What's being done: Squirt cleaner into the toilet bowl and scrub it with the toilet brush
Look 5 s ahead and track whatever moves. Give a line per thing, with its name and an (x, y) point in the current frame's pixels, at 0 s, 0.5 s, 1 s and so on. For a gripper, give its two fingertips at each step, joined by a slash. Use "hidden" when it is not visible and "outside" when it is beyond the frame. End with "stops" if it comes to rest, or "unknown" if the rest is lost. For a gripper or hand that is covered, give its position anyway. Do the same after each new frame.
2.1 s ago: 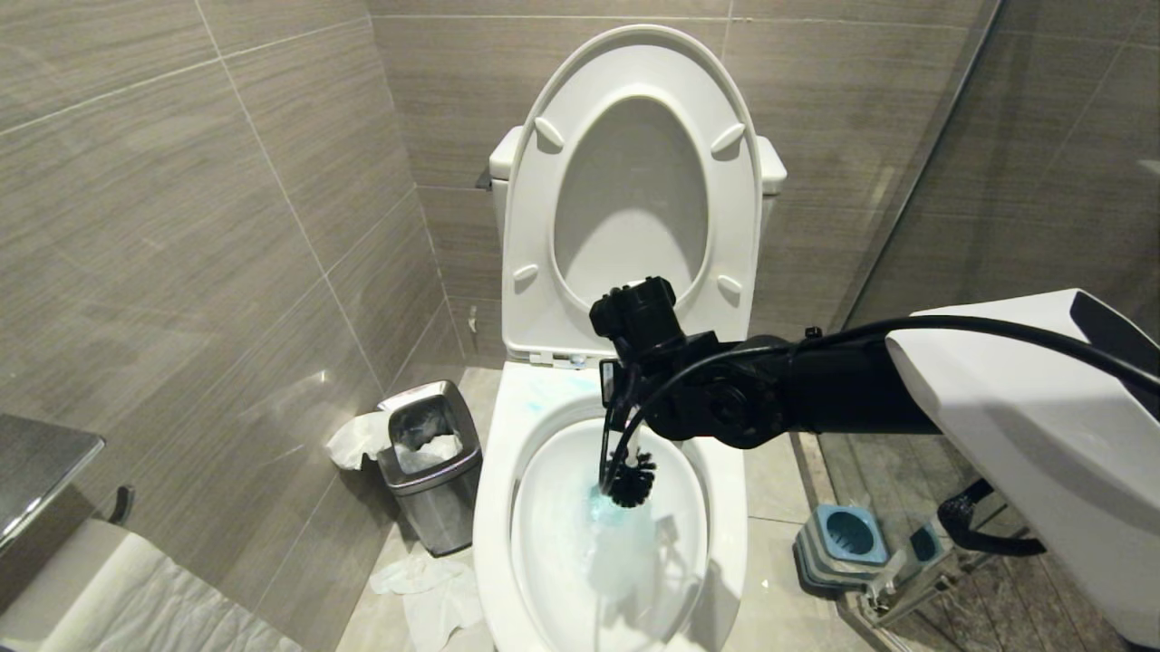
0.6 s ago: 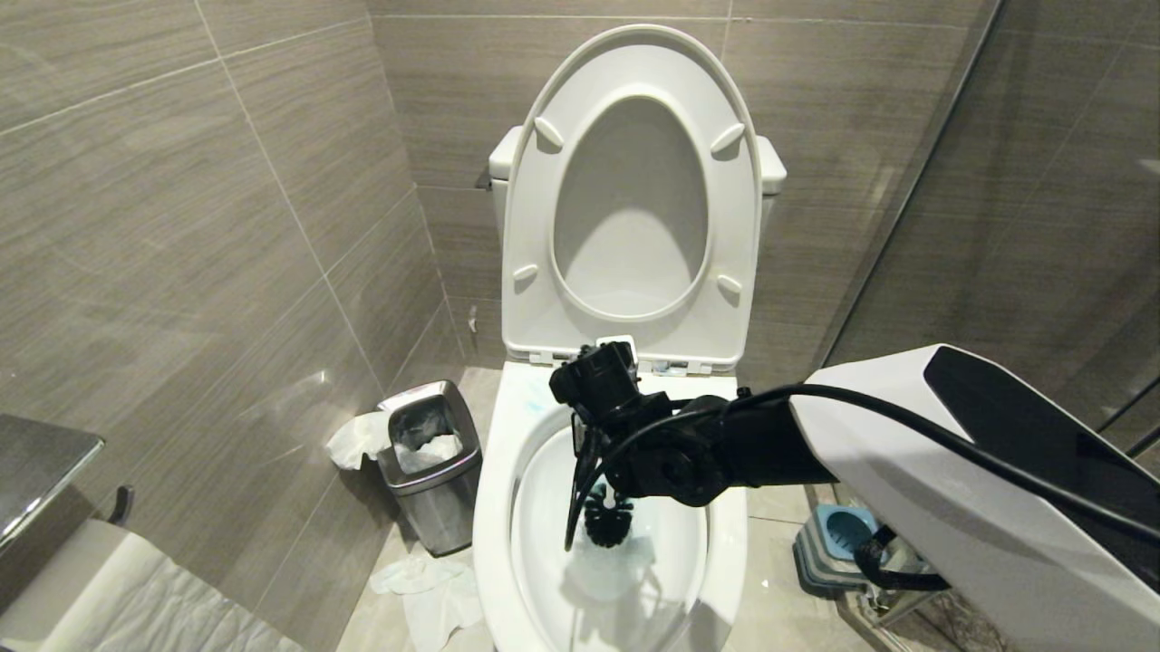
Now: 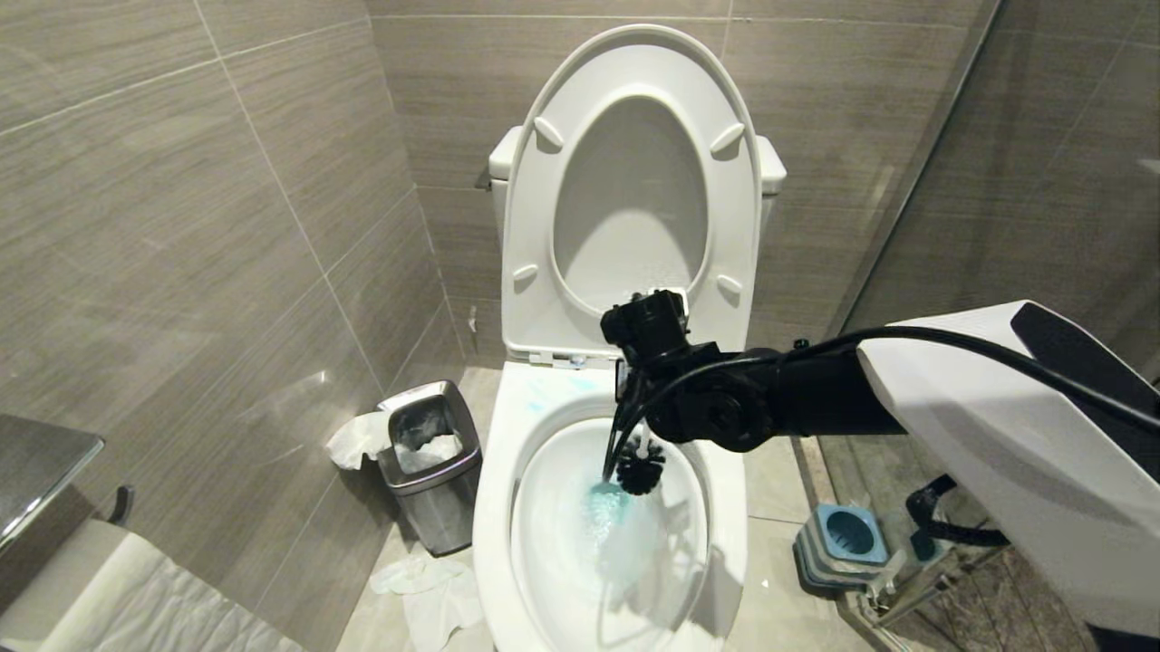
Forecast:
toilet brush with white handle and black bristles: (643, 409) (592, 428) (620, 444) (635, 443) (610, 428) (588, 447) (601, 431) (603, 450) (621, 402) (620, 396) (613, 416)
robot's right gripper: (653, 367)/(666, 367) (602, 378)/(614, 379) (616, 427)/(628, 426) (657, 391)/(670, 391) (611, 387)/(623, 387) (604, 400)/(616, 399) (610, 387)/(622, 387) (614, 409)/(625, 409) (624, 362)/(637, 362) (633, 338)/(648, 339) (621, 376)/(634, 377)

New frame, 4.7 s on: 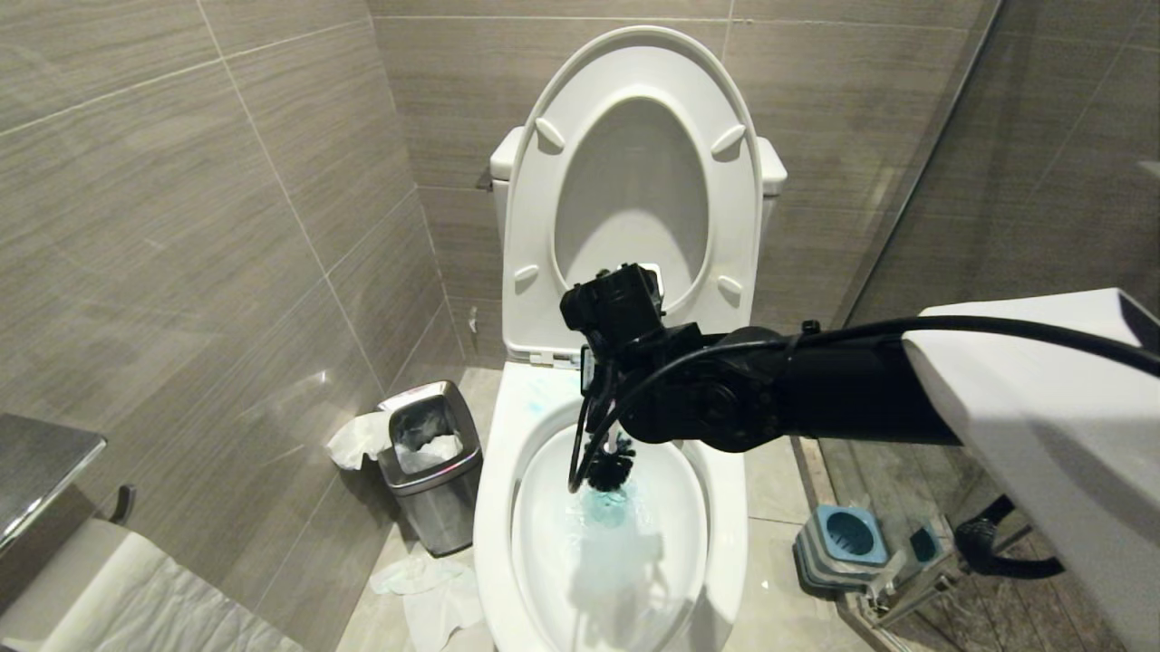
toilet brush with white handle and black bristles: (618, 397) (609, 433) (611, 433) (636, 421) (675, 408) (695, 405) (700, 410) (701, 411) (700, 410) (695, 412) (670, 420)
robot's right gripper: (625, 353)/(638, 353) (620, 393)/(632, 393) (619, 393)/(631, 392) (648, 350)/(664, 350) (695, 344)/(713, 344) (706, 346)/(724, 346) (708, 349)/(726, 349) (708, 349)/(726, 349) (706, 348)/(724, 348) (705, 349)/(722, 348) (673, 366)/(689, 365)

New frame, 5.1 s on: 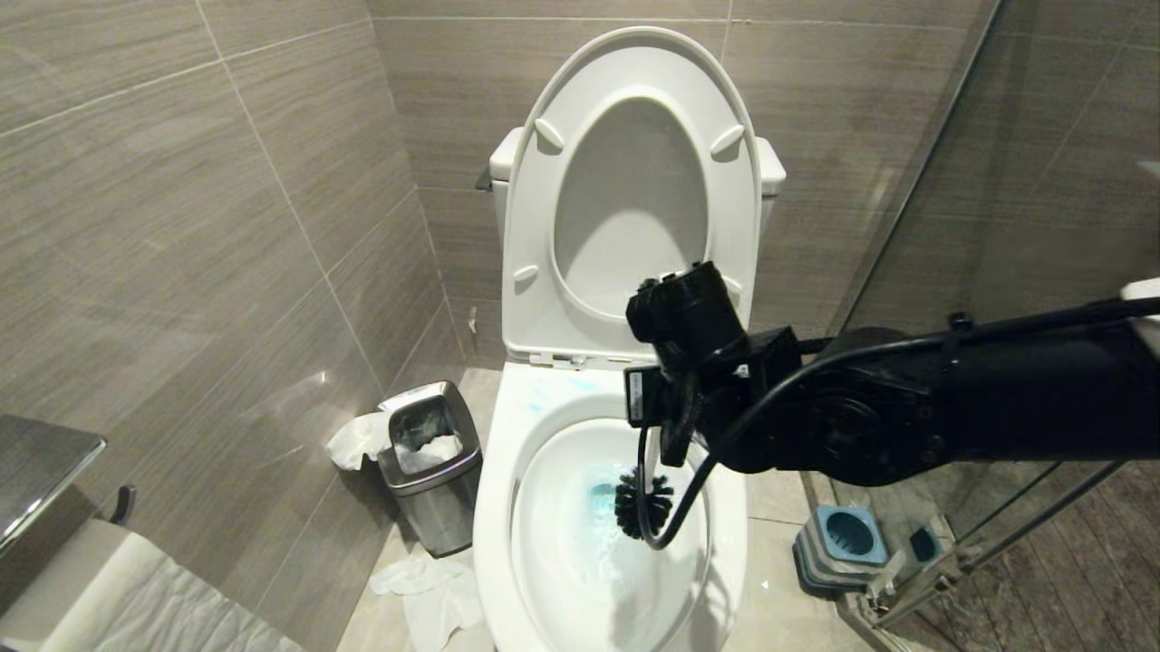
toilet brush with white handle and black bristles: (662, 422) (621, 439) (586, 443) (590, 426) (634, 406) (640, 443) (604, 453) (569, 459) (593, 446) (617, 433) (635, 427)
robot's right gripper: (659, 375)/(674, 374) (618, 406)/(631, 405) (587, 403)/(599, 401) (589, 379)/(601, 378) (631, 362)/(643, 360) (641, 395)/(654, 393) (588, 434)/(602, 431) (565, 407)/(578, 405) (590, 369)/(602, 368) (620, 359)/(632, 358) (641, 381)/(654, 379)

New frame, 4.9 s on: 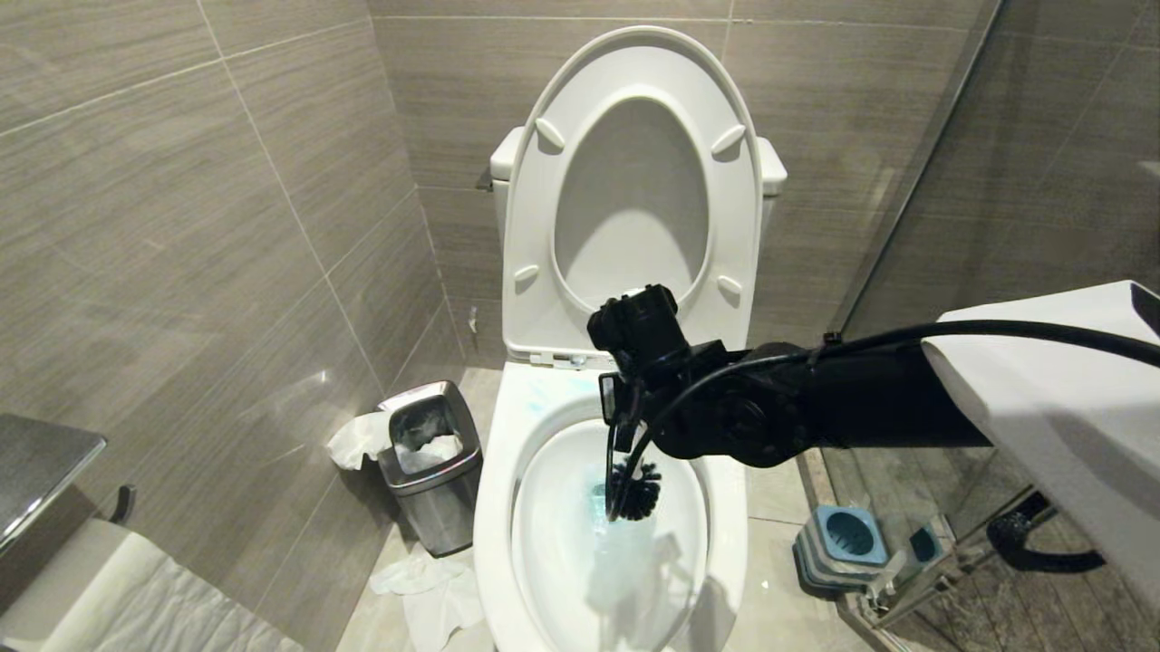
toilet brush with white handle and black bristles: (638, 422) (613, 453) (583, 453) (581, 425) (613, 421) (612, 466) (572, 488) (570, 440) (602, 399) (624, 393) (621, 397)
robot's right gripper: (639, 377)/(653, 376) (614, 412)/(628, 410) (578, 409)/(593, 407) (581, 379)/(594, 378) (614, 370)/(626, 369) (630, 420)/(643, 417) (572, 447)/(587, 446) (569, 385)/(582, 385) (613, 366)/(626, 365) (632, 354)/(646, 354) (626, 356)/(639, 355)

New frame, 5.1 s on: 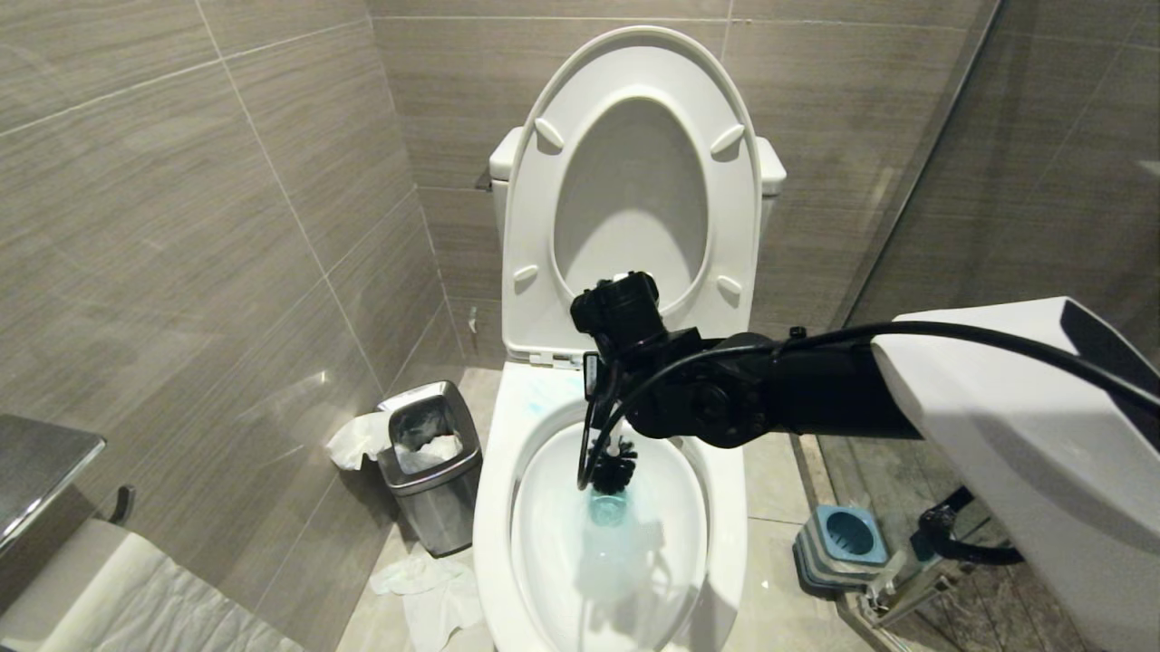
toilet brush with white handle and black bristles: (618, 398) (610, 430) (605, 435) (617, 391) (609, 392) (613, 385) (624, 372) (634, 359) (665, 325) (676, 319) (697, 331)
robot's right gripper: (622, 358)/(635, 358) (617, 390)/(628, 390) (612, 394)/(623, 393) (615, 350)/(629, 348) (608, 344)/(622, 343) (600, 386)/(612, 385) (605, 385)/(617, 384) (622, 327)/(636, 326) (678, 276)/(696, 276) (682, 268)/(700, 268) (670, 303)/(688, 302)

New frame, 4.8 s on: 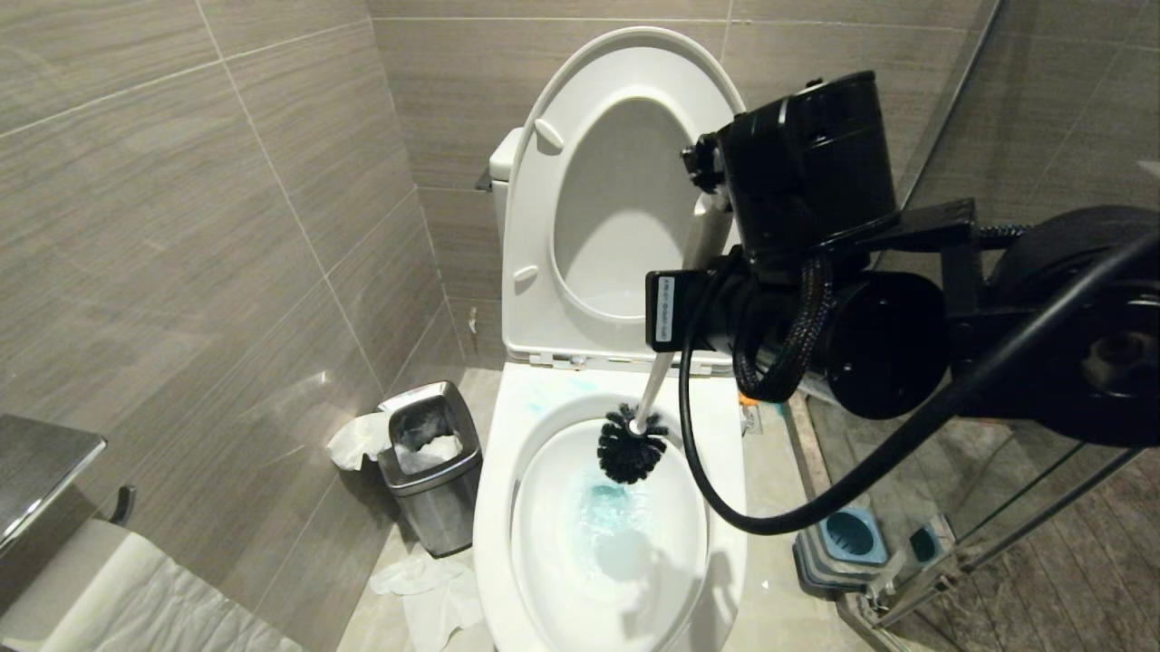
toilet brush with white handle and black bristles: (672, 333) (735, 328) (797, 322) (873, 318) (906, 384) (917, 432) (898, 462) (893, 474) (898, 479) (899, 483) (888, 490)
robot's right gripper: (675, 290)/(693, 290) (679, 305)/(697, 304) (805, 265)/(823, 265) (891, 268)/(909, 268) (927, 349)/(942, 350) (937, 398)/(950, 400) (914, 422)/(927, 425) (904, 439)/(916, 441) (913, 442)/(925, 445) (920, 450)/(933, 452) (914, 450)/(945, 456)

